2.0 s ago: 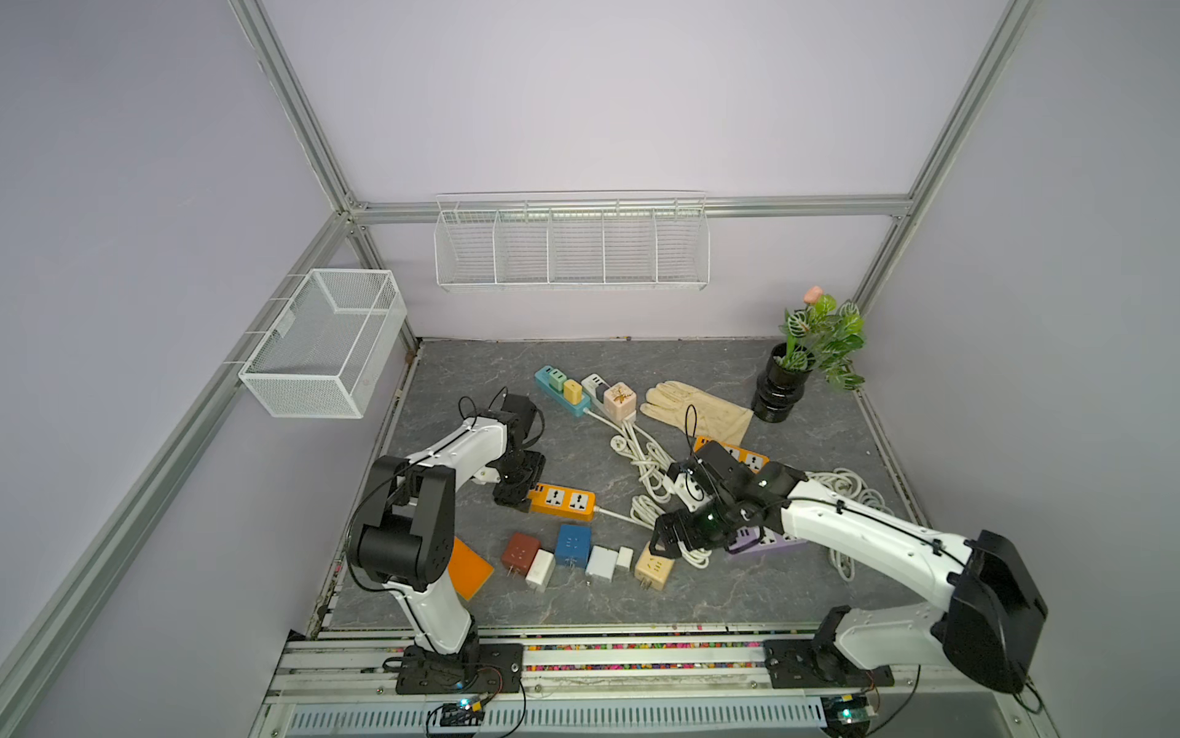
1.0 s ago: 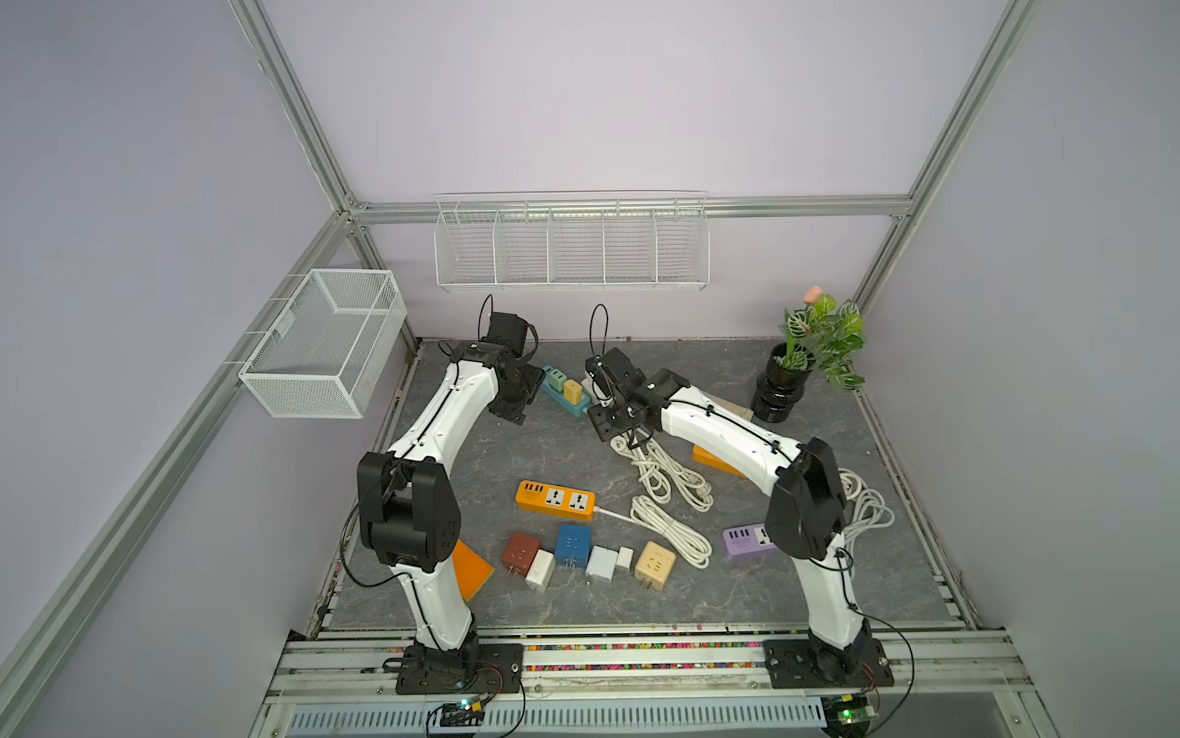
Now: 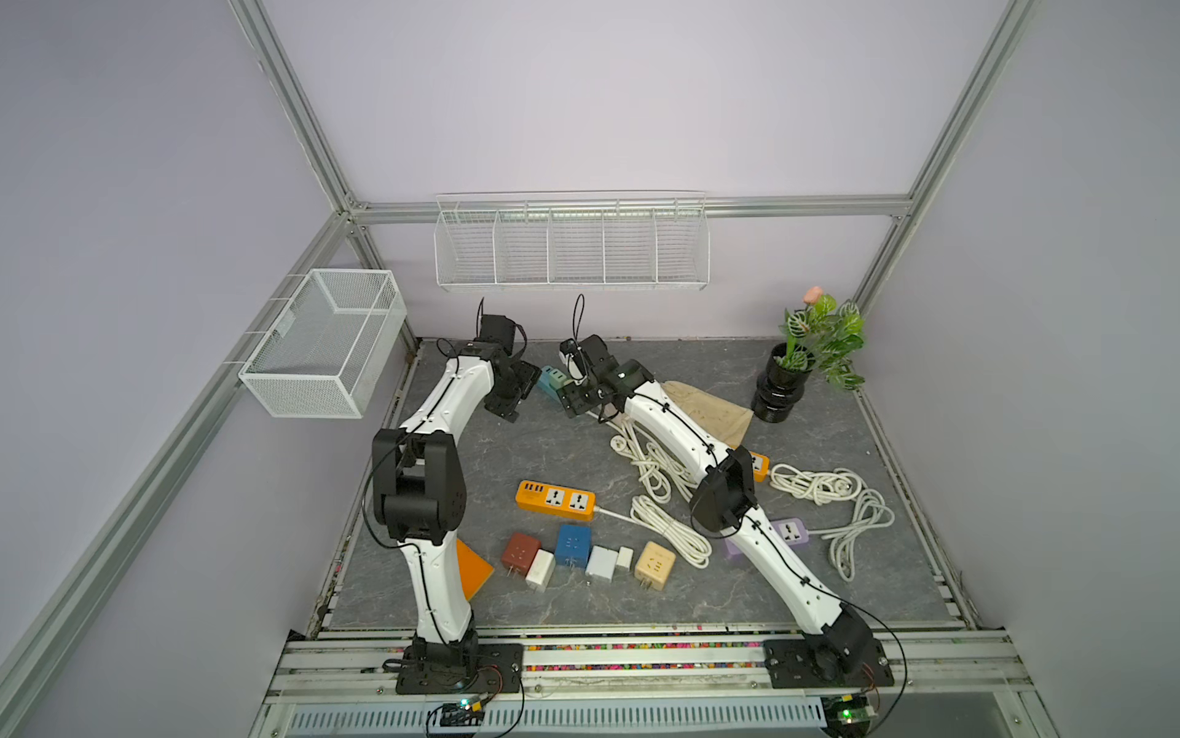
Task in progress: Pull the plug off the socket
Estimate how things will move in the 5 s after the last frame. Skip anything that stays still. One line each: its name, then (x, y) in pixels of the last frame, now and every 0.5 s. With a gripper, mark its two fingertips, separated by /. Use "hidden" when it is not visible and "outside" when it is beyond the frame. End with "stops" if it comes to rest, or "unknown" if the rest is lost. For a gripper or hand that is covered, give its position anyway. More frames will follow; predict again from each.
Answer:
teal power strip: (562, 391) (561, 391) (552, 400) (527, 443) (537, 460) (546, 470) (550, 474) stops
green plug: (557, 380) (555, 380) (546, 390) (522, 434) (531, 452) (541, 464) stops
robot's left gripper: (518, 413)/(535, 383) (516, 415)/(533, 385) (505, 422)/(522, 392) (491, 440)/(506, 409) (494, 461)/(507, 429) (513, 476)/(525, 444) (516, 483)/(526, 461) stops
robot's right gripper: (564, 401)/(593, 386) (564, 402)/(579, 394) (559, 410)/(568, 403) (541, 452)/(549, 443) (558, 474)/(565, 464) (567, 483)/(574, 472) (571, 488)/(578, 477) (570, 487)/(577, 477) (570, 489)/(576, 477) (569, 488)/(575, 476) (571, 471)/(579, 462)

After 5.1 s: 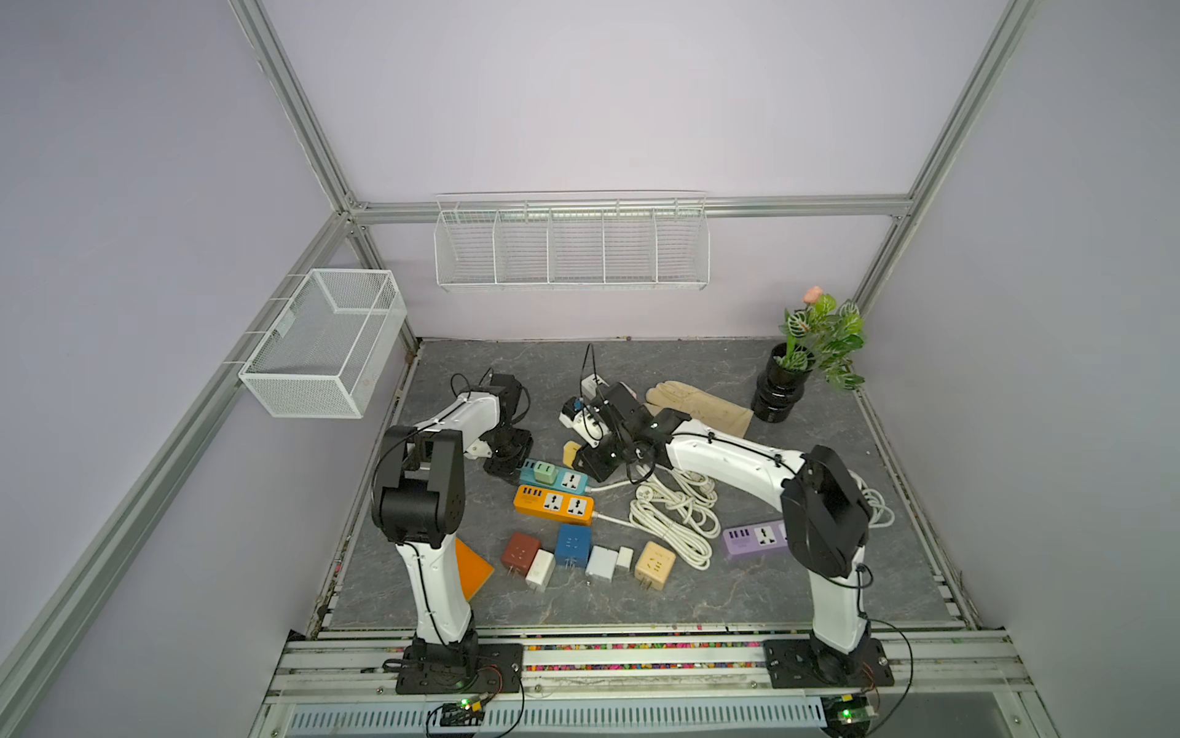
yellow plug: (572, 452) (588, 446) (555, 428) hidden hidden hidden (535, 448) hidden hidden hidden hidden
robot's right gripper: (575, 466)/(584, 458) (588, 458)/(598, 454) (553, 437)/(564, 436) (527, 443)/(538, 442) (521, 452)/(539, 452) (527, 450)/(561, 438) (552, 457)/(582, 432) (555, 492)/(575, 466) (537, 492)/(552, 467) (544, 487)/(550, 477) (552, 488)/(558, 478)

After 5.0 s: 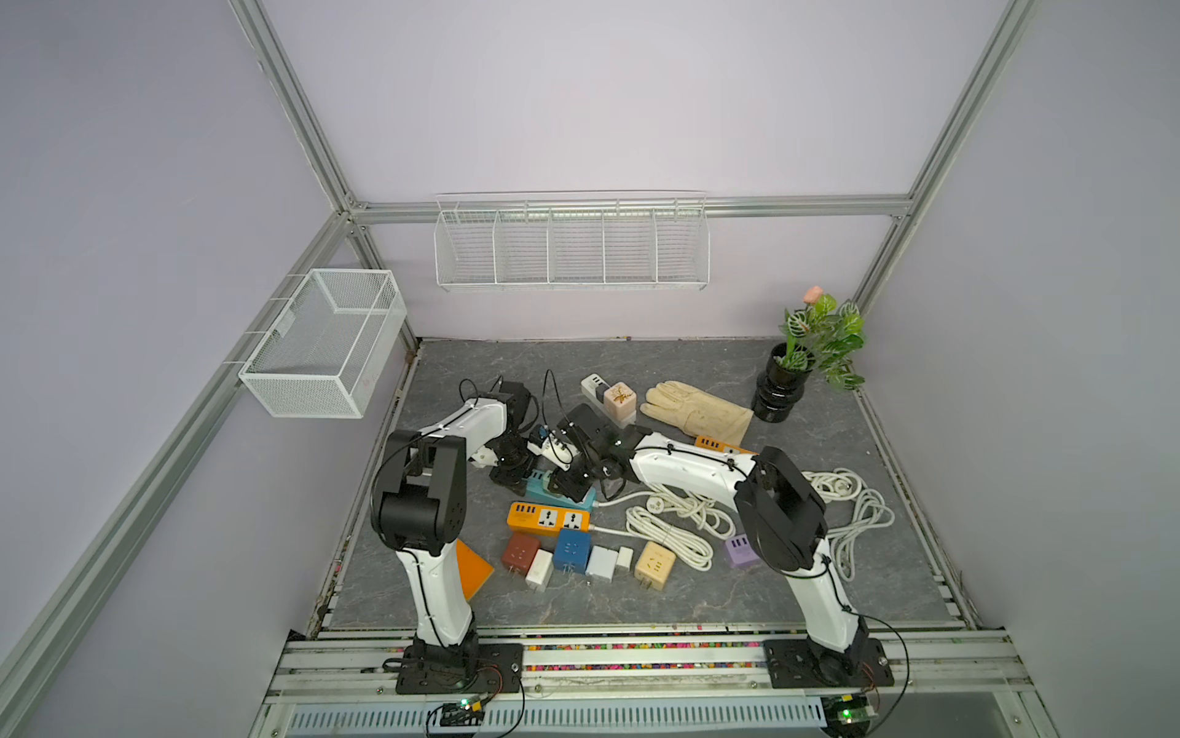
robot's left gripper: (522, 494)/(532, 474) (527, 492)/(536, 473) (529, 491)/(538, 472) (530, 491)/(539, 472) (531, 491)/(539, 471) (530, 493)/(538, 473) (530, 494)/(537, 474) (534, 495)/(546, 463) (536, 495)/(553, 455) (532, 478)/(549, 437) (535, 462)/(552, 421)
robot's right gripper: (552, 488)/(558, 478) (555, 487)/(562, 477) (557, 482)/(563, 471) (561, 462)/(569, 454) (555, 456)/(565, 451) (541, 450)/(558, 444) (546, 455)/(574, 442) (586, 450)/(615, 428) (605, 410)/(638, 388) (608, 410)/(633, 394) (612, 412)/(632, 398)

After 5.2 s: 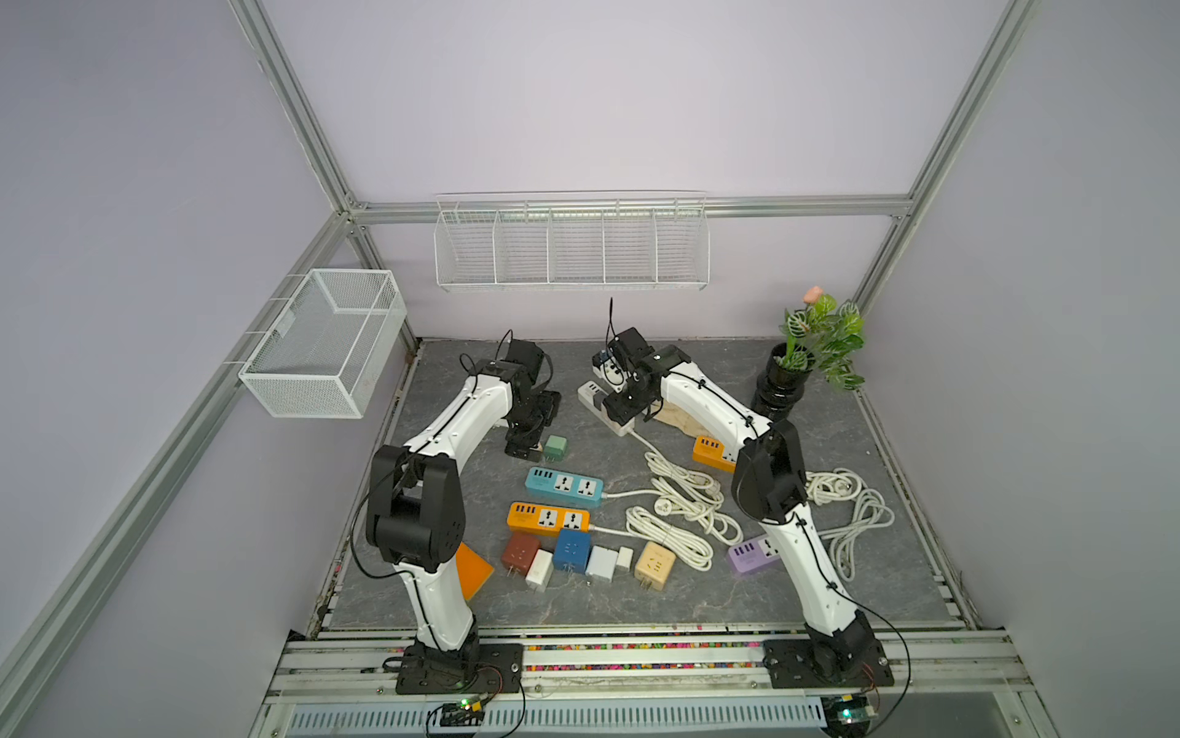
white power strip: (605, 408) (606, 434) (614, 450) (618, 454) (616, 456) stops
pink cube plug: hidden (624, 430) (632, 446) (634, 448) (634, 450) (634, 450) (631, 454) (631, 455) (630, 458) (633, 453) (646, 442)
dark grey plug: (599, 399) (601, 427) (608, 445) (610, 446) (610, 448) (610, 448) (605, 454) stops
robot's left gripper: (540, 458)/(555, 417) (567, 437)/(579, 396) (590, 448)/(601, 411) (590, 456)/(599, 426) (589, 458)/(596, 438) (588, 458)/(595, 439) (583, 462)/(591, 444) stops
robot's right gripper: (613, 417)/(631, 402) (624, 448)/(638, 429) (633, 460)/(646, 440) (635, 473)/(654, 444) (631, 468)/(649, 441) (632, 467)/(647, 446) (629, 473)/(643, 451) (628, 475)/(642, 454) (628, 476)/(644, 454) (630, 470)/(646, 445) (639, 456)/(660, 445)

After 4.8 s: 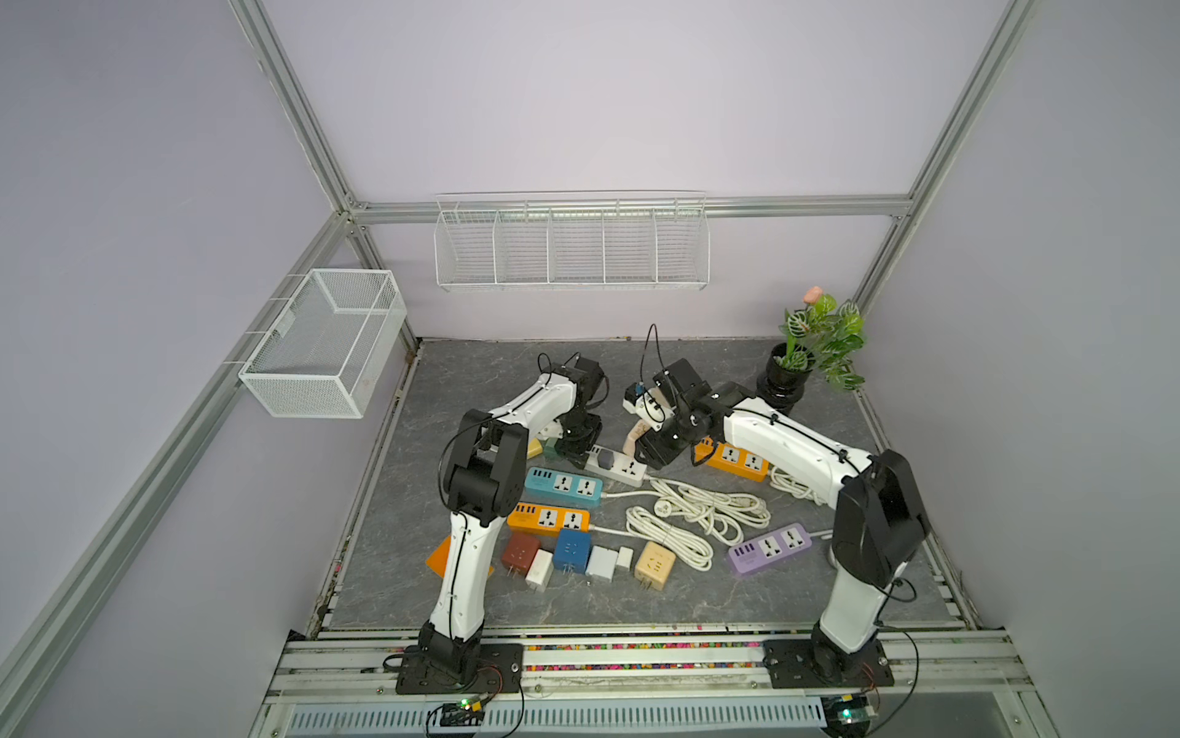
pink cube plug: (640, 441) (655, 443) (655, 446) (667, 446) (669, 446) hidden hidden hidden hidden (667, 446) (667, 446)
dark grey plug: (605, 458) (605, 458) (605, 458) (605, 458) (605, 458) (605, 458) hidden hidden hidden (607, 445) (614, 428)
robot's right gripper: (638, 459)/(657, 441) (651, 453)/(673, 452) (646, 454)/(667, 460) (650, 455)/(683, 463) (654, 448)/(687, 443) (621, 463)/(640, 445) (605, 469)/(620, 449) (601, 462)/(609, 450) (601, 461)/(608, 451) (597, 450)/(605, 441) (616, 426)/(625, 423)

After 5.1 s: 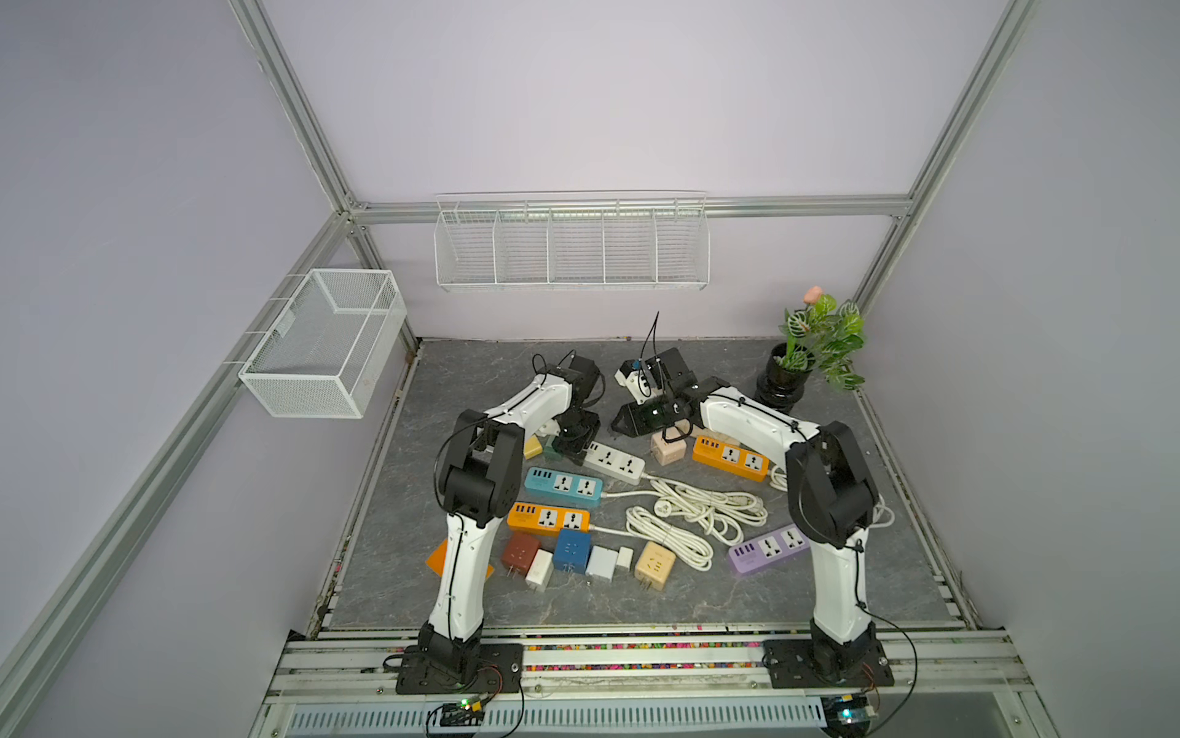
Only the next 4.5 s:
robot's left gripper: (581, 463)/(590, 445) (583, 460)/(592, 442) (584, 458)/(593, 439) (583, 453)/(599, 420) (542, 420)/(571, 381) (443, 458)/(489, 424) (392, 476)/(435, 443) (417, 454)/(461, 433) (425, 458)/(470, 441) (428, 444)/(472, 428)
robot's right gripper: (614, 428)/(623, 425) (615, 434)/(625, 433) (613, 430)/(641, 427) (647, 419)/(684, 409) (741, 454)/(787, 452) (763, 477)/(811, 475) (789, 468)/(835, 477) (778, 453)/(821, 457) (769, 443)/(811, 443) (765, 443)/(805, 442)

